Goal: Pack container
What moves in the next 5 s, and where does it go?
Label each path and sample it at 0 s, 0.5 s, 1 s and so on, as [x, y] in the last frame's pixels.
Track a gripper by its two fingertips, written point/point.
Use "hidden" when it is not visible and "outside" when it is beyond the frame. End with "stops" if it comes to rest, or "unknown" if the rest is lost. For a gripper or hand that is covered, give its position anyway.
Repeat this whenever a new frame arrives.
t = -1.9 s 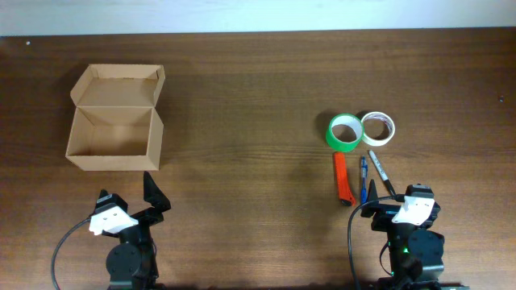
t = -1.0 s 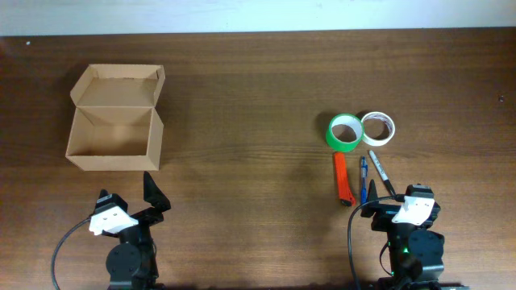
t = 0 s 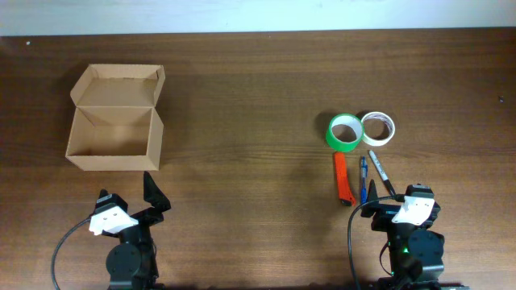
open cardboard box: [116, 118] [116, 118] [116, 118] [116, 118] [116, 118] [117, 118] [118, 118] [185, 82] [249, 78] [270, 99] [276, 106]
robot's left gripper: [107, 191]/[145, 173] [118, 188]/[158, 176] [96, 115]/[148, 108] [77, 58]/[128, 53] [105, 105]/[142, 102] [142, 130]/[164, 129] [155, 132]/[157, 132] [193, 122]/[193, 122] [286, 109]/[286, 109] [307, 141]/[307, 141] [304, 143]/[304, 143]
robot's right gripper: [373, 182]/[416, 185] [373, 179]/[416, 182] [404, 155]/[458, 161] [460, 84]/[514, 97] [478, 95]/[514, 119] [475, 95]/[512, 119] [475, 95]/[512, 119] [477, 93]/[513, 117] [477, 93]/[513, 116] [470, 92]/[504, 117] [457, 91]/[492, 114]

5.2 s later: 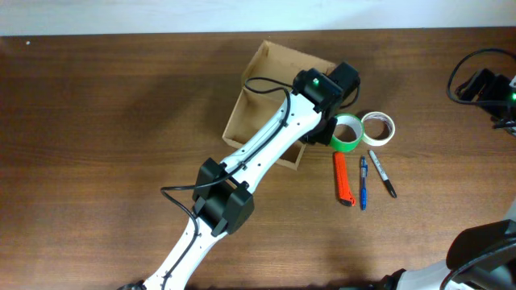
green tape roll: [344, 132] [344, 132] [344, 132] [344, 132] [344, 132] [344, 132] [322, 121] [295, 106] [268, 92] [264, 100] [260, 109]
robot's left gripper: [308, 137]/[308, 137] [304, 133]/[310, 135] [290, 118]/[315, 128] [250, 67]/[288, 77] [89, 46]/[138, 39] [36, 60]/[85, 46] stops
robot's right gripper: [457, 91]/[492, 114] [457, 91]/[492, 114] [458, 84]/[492, 106] [434, 89]/[460, 102] [362, 105]/[385, 109] [356, 128]/[371, 131] [360, 134]/[360, 134] [371, 85]/[371, 85] [284, 87]/[285, 87] [276, 113]/[276, 112] [271, 102]/[271, 102]

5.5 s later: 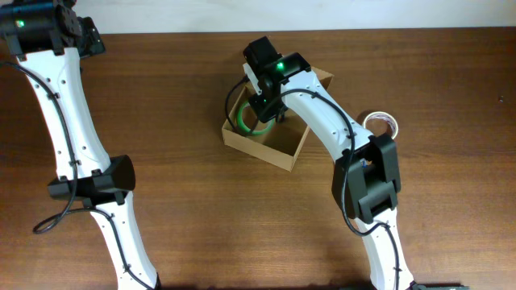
white tape roll: [380, 128] [380, 128] [380, 128] [380, 128] [380, 128] [380, 128] [378, 129] [375, 112] [299, 63] [254, 114] [256, 117]
robot's right gripper: [269, 110]/[269, 110] [268, 111]/[268, 111] [268, 116]/[274, 113] [347, 47]/[366, 42] [395, 114]/[414, 121] [387, 125]/[399, 132] [388, 136]/[394, 140] [388, 114]/[388, 115] [304, 59]/[304, 59] [266, 105]/[266, 105] [268, 108]/[268, 108]

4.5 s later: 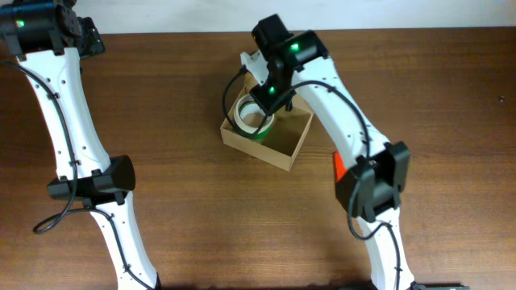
orange utility knife: [343, 179] hidden hidden hidden hidden [343, 179] [343, 179] [343, 179] [343, 176] [345, 140] [341, 30]
robot's right gripper: [266, 105]/[266, 105] [268, 108]/[268, 108] [266, 104]/[266, 103] [266, 105]/[267, 105] [260, 112]/[274, 103] [290, 70]/[310, 59] [357, 140]/[381, 139] [339, 171]/[359, 171] [336, 184]/[348, 183] [341, 152]/[343, 152] [329, 17]/[332, 16]

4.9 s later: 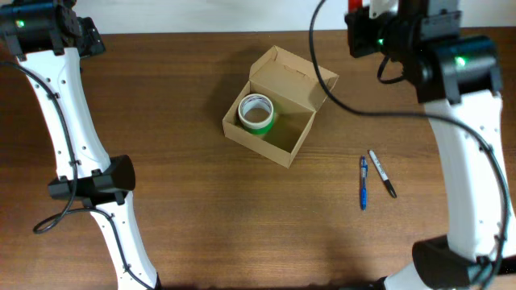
orange utility knife: [356, 12] [281, 103] [273, 115] [263, 126] [253, 137] [258, 143] stops
robot's right gripper: [346, 14]/[349, 13] [281, 109]/[283, 107] [266, 124]/[268, 123] [263, 132]/[264, 130] [254, 141]/[255, 139] [259, 142]/[269, 130] [350, 78]/[370, 69] [346, 161]/[362, 159] [353, 185]/[370, 187] [352, 184]/[370, 187] [360, 180]/[364, 181]

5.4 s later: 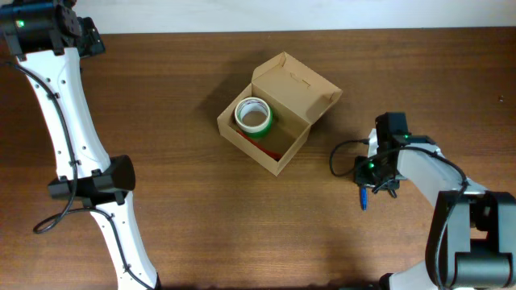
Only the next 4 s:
blue pen: [364, 183] [372, 111] [381, 39] [286, 102] [264, 125] [254, 136] [249, 142] hidden hidden
robot's right gripper: [359, 182]/[366, 184] [359, 170]/[360, 170] [372, 38]/[372, 38] [276, 113]/[276, 113] [263, 124]/[263, 124] [249, 138]/[249, 137] [248, 145]/[250, 143] [259, 130]/[265, 122] [401, 86]/[416, 81]

